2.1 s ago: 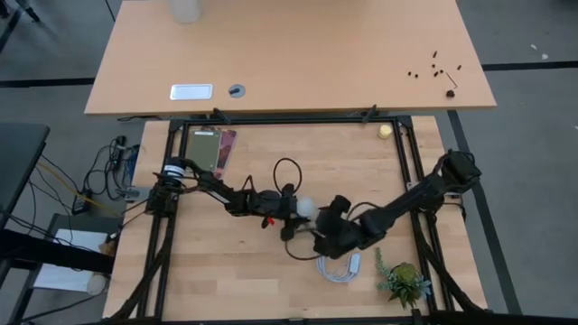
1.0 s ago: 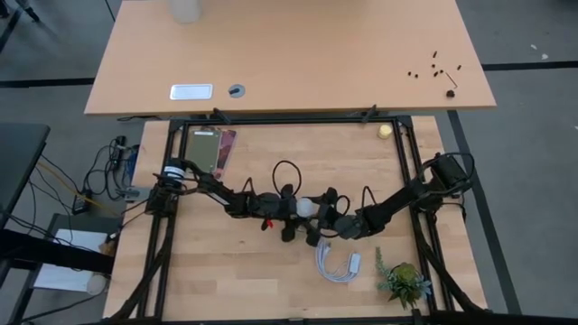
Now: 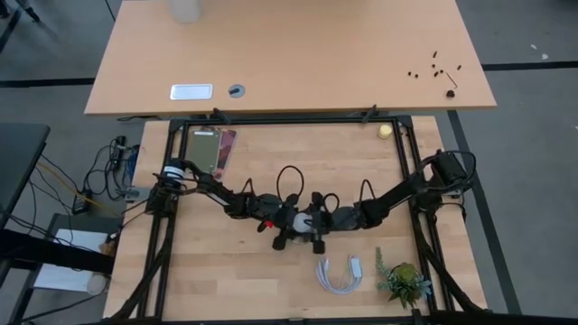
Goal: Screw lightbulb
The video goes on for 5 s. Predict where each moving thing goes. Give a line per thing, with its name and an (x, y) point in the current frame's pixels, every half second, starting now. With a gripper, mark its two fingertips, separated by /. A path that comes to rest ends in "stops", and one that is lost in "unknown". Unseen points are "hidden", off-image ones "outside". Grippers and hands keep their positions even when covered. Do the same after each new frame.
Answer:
white lightbulb: (303, 223) (305, 216) (304, 212) (304, 207) (305, 202) (303, 198) (302, 196) stops
round lamp socket base: (301, 232) (303, 227) (303, 222) (303, 217) (304, 211) (303, 208) stops
coiled white cord with switch: (339, 274) (338, 271) (338, 267) (338, 261) (337, 257) stops
robot's left gripper: (311, 223)/(308, 233) (310, 219)/(309, 229) (311, 215)/(310, 225) (311, 198)/(313, 208) (311, 198)/(313, 208) (306, 194)/(309, 208) (300, 195)/(303, 209) (301, 191)/(304, 203) stops
robot's right gripper: (291, 230)/(292, 214) (295, 224)/(295, 204) (306, 222)/(313, 200) (308, 213)/(319, 194) (299, 209)/(310, 189) stops

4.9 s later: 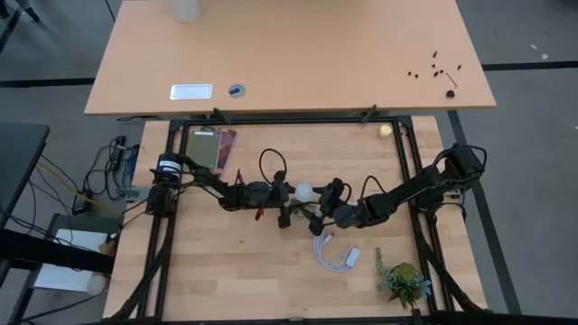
robot's left gripper: (305, 192)/(307, 203) (305, 192)/(307, 203) (305, 193)/(307, 203) (306, 198)/(306, 209) stops
robot's right gripper: (299, 207)/(310, 188) (297, 203)/(308, 184) (297, 199)/(305, 184) (297, 208)/(300, 193) (298, 215)/(296, 202) (302, 212)/(299, 199) (309, 214)/(313, 193) (313, 215)/(321, 197) (305, 214)/(310, 194) (300, 211)/(309, 192) (297, 209)/(311, 195)

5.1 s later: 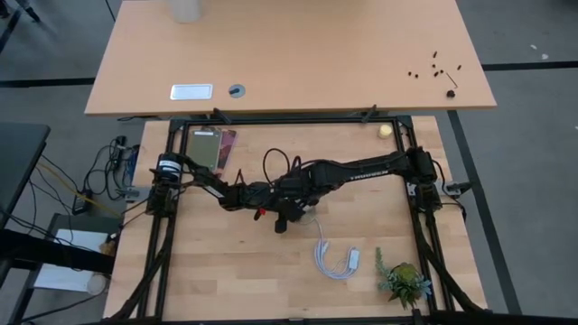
robot's right gripper: (296, 208)/(312, 195) (295, 212)/(311, 200) (297, 210)/(309, 200) (300, 213)/(306, 199) (307, 211)/(302, 196) (311, 205)/(297, 194) (304, 214)/(295, 194) (298, 206)/(310, 188) (296, 207)/(314, 193) (296, 207)/(312, 193) (297, 212)/(312, 199)

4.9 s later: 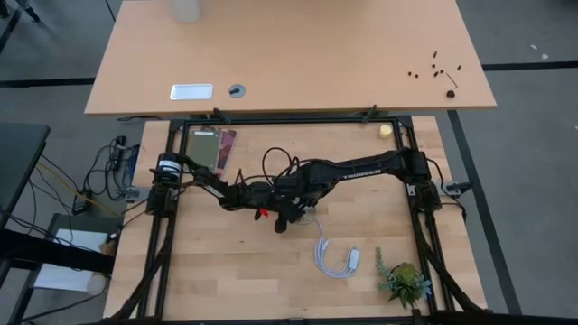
robot's right gripper: (296, 212)/(312, 198) (299, 209)/(309, 199) (307, 211)/(302, 197) (308, 207)/(295, 193) (303, 213)/(304, 192) (302, 208)/(313, 190) (324, 193)/(324, 172) (320, 216)/(326, 195) (318, 218)/(328, 201) (299, 214)/(309, 198) (316, 208)/(327, 193)

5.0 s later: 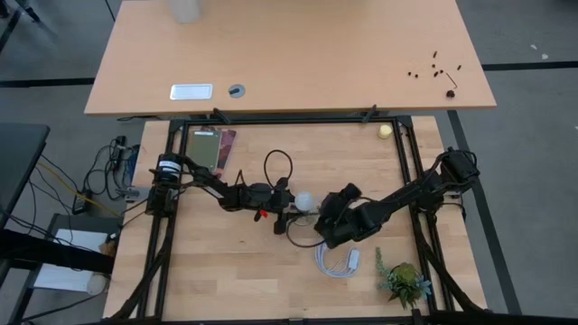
white lightbulb: (304, 202) (305, 202) (305, 202) (305, 201) (337, 184) (368, 166) (367, 178) (364, 188) (351, 191) (339, 186) (336, 178)
round lamp socket base: (303, 213) (303, 213) (303, 213) (303, 213) (304, 207) (304, 200) stops
robot's left gripper: (305, 204)/(304, 215) (305, 204)/(305, 215) (305, 204)/(305, 215) (305, 204)/(305, 215) (305, 204)/(305, 215) (301, 189)/(305, 202) (302, 190)/(306, 205) (293, 190)/(295, 205) (285, 203)/(285, 221) (266, 223)/(262, 240) (242, 230)/(235, 246)
robot's right gripper: (316, 208)/(327, 193) (302, 213)/(312, 198) (324, 197)/(336, 186) (304, 211)/(313, 197) (321, 203)/(331, 191) (333, 196)/(345, 188) (335, 202)/(347, 195) (340, 205)/(348, 194) (336, 221)/(337, 206) (351, 219)/(351, 206) (358, 218)/(357, 205)

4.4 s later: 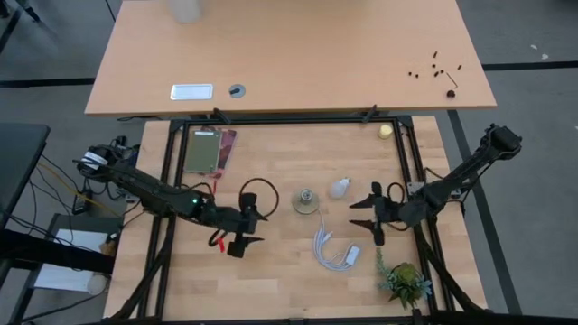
white lightbulb: (340, 188) (337, 179) (334, 171) (333, 163) (339, 153) (350, 149) (359, 149) (370, 153) hidden hidden (370, 189)
robot's left gripper: (268, 220)/(264, 237) (248, 233)/(240, 248) (234, 228)/(227, 243) (236, 227)/(230, 242) (235, 224)/(228, 240) (229, 222)/(222, 237) (225, 209)/(218, 225) stops
robot's right gripper: (348, 220)/(348, 206) (357, 219)/(356, 205) (358, 217)/(358, 204) (358, 218)/(357, 205) (359, 219)/(358, 206) (360, 217)/(359, 204) (363, 212)/(360, 200) (359, 188)/(361, 178) (360, 170)/(364, 161) stops

